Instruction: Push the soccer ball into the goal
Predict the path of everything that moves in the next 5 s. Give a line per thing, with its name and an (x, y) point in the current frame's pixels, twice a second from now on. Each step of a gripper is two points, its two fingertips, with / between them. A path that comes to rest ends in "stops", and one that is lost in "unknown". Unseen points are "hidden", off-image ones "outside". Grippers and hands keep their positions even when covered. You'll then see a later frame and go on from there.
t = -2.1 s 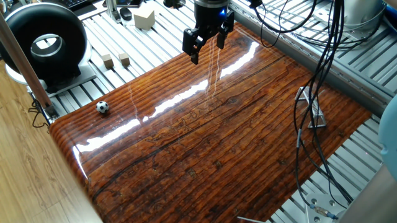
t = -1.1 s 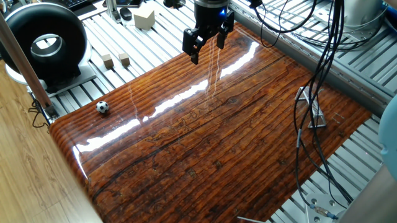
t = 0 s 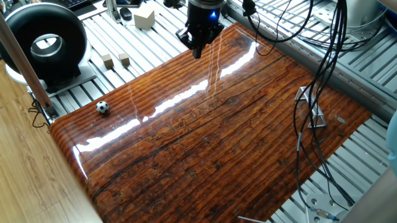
gripper: (196, 56)/(196, 56) (196, 58)/(197, 58) (196, 56)/(196, 56) (199, 55)/(199, 55) (200, 55)/(200, 55) (203, 56)/(203, 56) (204, 60)/(205, 60) (205, 63)/(205, 63) (204, 66)/(207, 63) (187, 68)/(187, 67) (154, 75)/(154, 75)

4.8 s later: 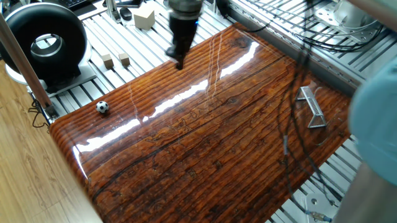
gripper: (176, 69)/(176, 69) (145, 76)/(145, 76) (138, 79)/(139, 79) (126, 80)/(127, 80) (97, 83)/(97, 83) (85, 92)/(85, 91) (84, 97)/(84, 97) (89, 100)/(89, 100) (90, 100)/(90, 100) (87, 100)/(87, 100) (87, 102)/(87, 102)

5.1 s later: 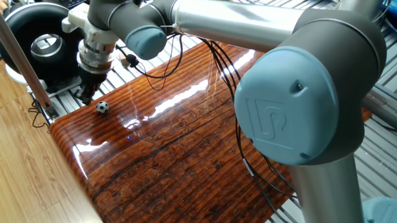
small black and white soccer ball: (102, 107) (102, 107) (102, 107) (104, 107) (107, 106) (121, 104) (135, 103) (146, 102) (157, 99) (168, 96) (178, 93)
gripper: (87, 103)/(87, 103) (90, 109)/(91, 108) (87, 109)/(87, 109) (91, 107)/(91, 107) (96, 106)/(97, 106) (110, 101)/(111, 101) (120, 98)/(120, 98) (120, 101)/(120, 101) (137, 98)/(137, 98) (152, 98)/(153, 98) (152, 94)/(152, 94)

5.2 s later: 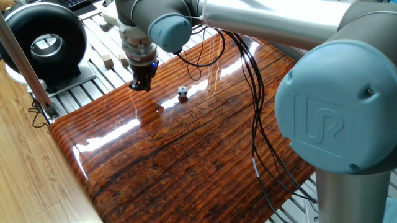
small black and white soccer ball: (182, 92) (185, 91) (189, 90) (190, 90) (190, 90) (193, 92) (202, 96) (211, 102) (216, 107) (220, 112) (220, 112)
gripper: (147, 90)/(147, 90) (145, 90)/(145, 90) (147, 89)/(147, 89) (151, 88)/(151, 88) (171, 86)/(171, 86) (181, 87)/(181, 87) (191, 94)/(191, 94) (192, 101)/(192, 100) (196, 101)/(196, 101) (184, 100)/(184, 99) (189, 108)/(189, 108)

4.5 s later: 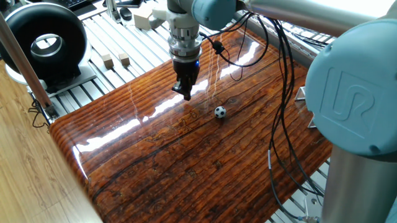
small black and white soccer ball: (220, 112) (220, 112) (220, 112) (220, 111) (225, 113) (230, 115) (236, 117) (242, 116) (244, 113) stops
gripper: (185, 99)/(186, 99) (188, 108)/(188, 107) (202, 108)/(202, 108) (208, 112)/(208, 112) (209, 111)/(209, 110) (220, 111)/(221, 111) (221, 113)/(221, 113) (226, 116)/(226, 116) (219, 115)/(220, 114) (216, 111)/(217, 111) (226, 108)/(226, 108)

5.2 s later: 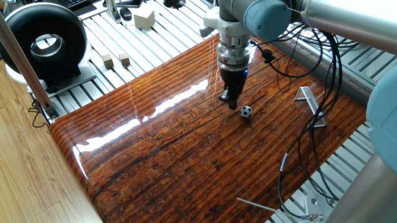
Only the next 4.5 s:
small black and white soccer ball: (246, 111) (253, 115) (261, 116) (267, 117) (273, 117) (280, 120) (281, 120) (280, 120) (283, 120) (298, 117)
gripper: (232, 108)/(232, 108) (240, 111)/(240, 111) (244, 113)/(244, 113) (255, 116)/(255, 116) (264, 115)/(264, 115) (266, 111)/(266, 111) (266, 118)/(266, 118) (270, 122)/(270, 122) (273, 121)/(273, 121) (291, 109)/(292, 109)

